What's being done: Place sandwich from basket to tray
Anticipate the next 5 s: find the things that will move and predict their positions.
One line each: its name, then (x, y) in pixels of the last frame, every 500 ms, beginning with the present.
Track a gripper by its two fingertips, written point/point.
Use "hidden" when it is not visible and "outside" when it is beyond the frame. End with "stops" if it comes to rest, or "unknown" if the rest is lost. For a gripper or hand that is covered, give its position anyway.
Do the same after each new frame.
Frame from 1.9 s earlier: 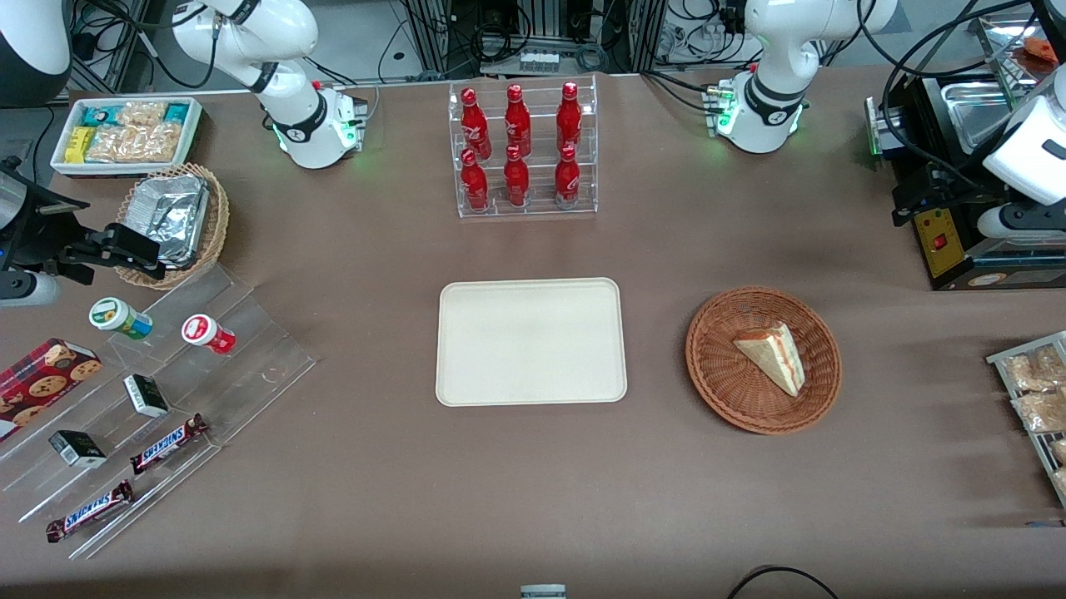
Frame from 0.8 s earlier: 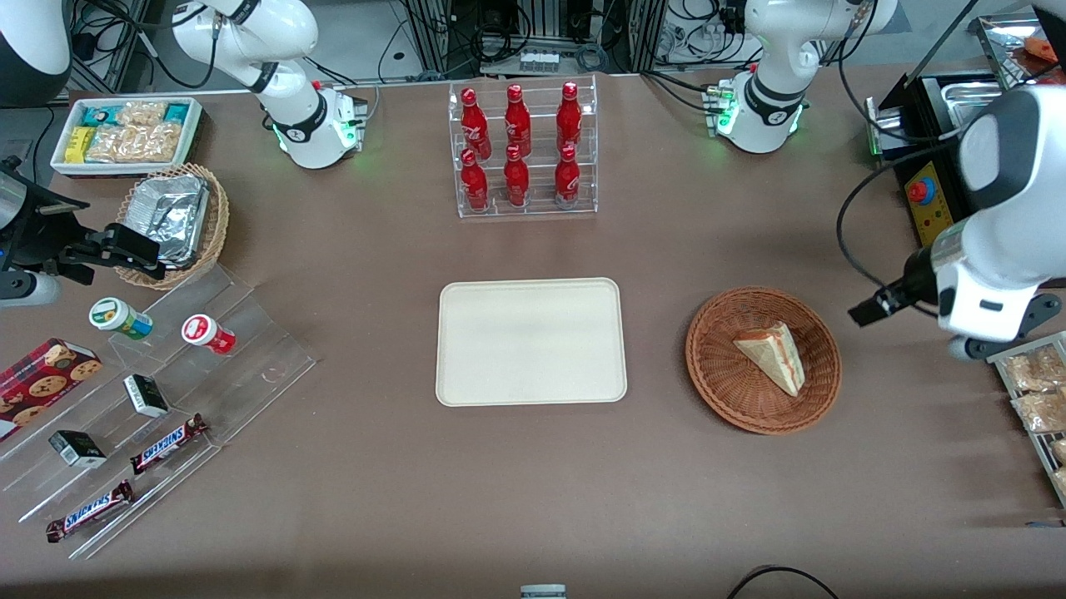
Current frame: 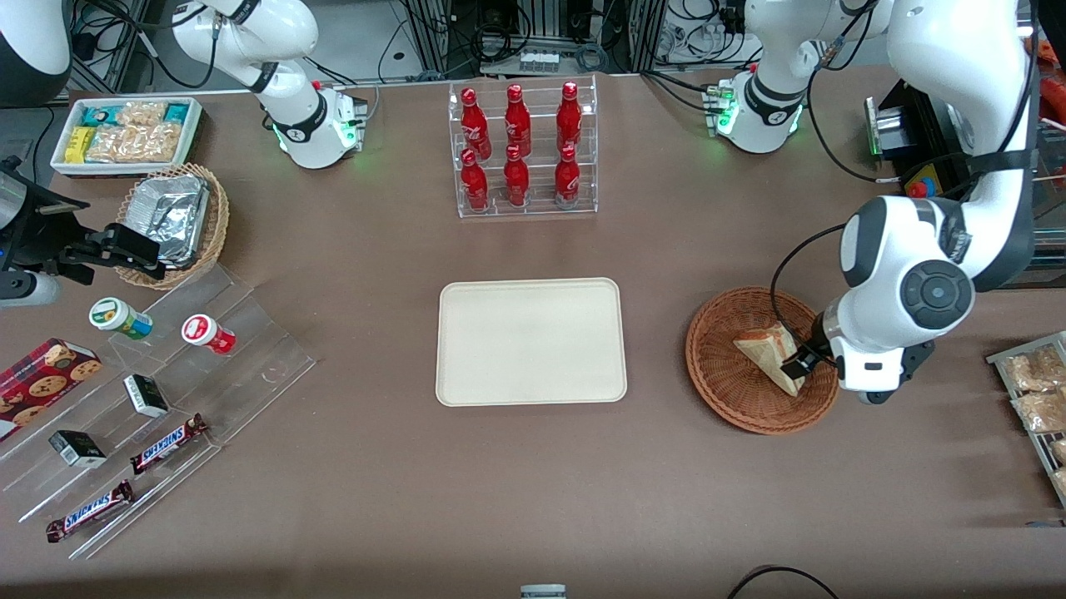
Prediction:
triangular sandwich: (771, 356) (771, 356) (771, 356) (771, 356) (775, 357) (760, 360) (695, 372) (617, 376) (578, 361) (566, 354) (561, 354)
gripper: (790, 364)/(825, 328) (776, 366)/(807, 332) (771, 364)/(799, 330) (762, 359)/(788, 327) (769, 350)/(777, 340) (787, 346)/(792, 340) (676, 356)/(682, 351) (598, 347)/(605, 343) (568, 334)/(575, 332) (560, 325)/(567, 324) (555, 331)/(562, 330)

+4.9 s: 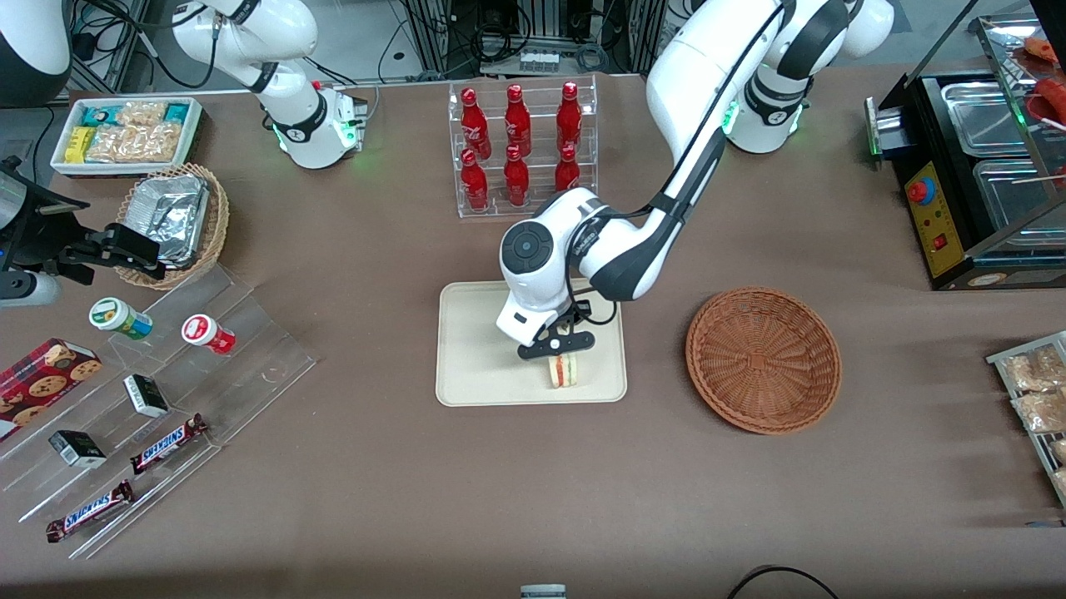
gripper: (556, 331)/(563, 329) (546, 328)/(553, 327) (547, 329)/(554, 328) (545, 329)/(559, 326) (526, 334)/(570, 327) (578, 331)/(630, 313) (653, 330)/(708, 306) (776, 305)/(840, 285) (850, 285)/(918, 269) (922, 266)/(992, 248) (957, 252)/(1022, 236)

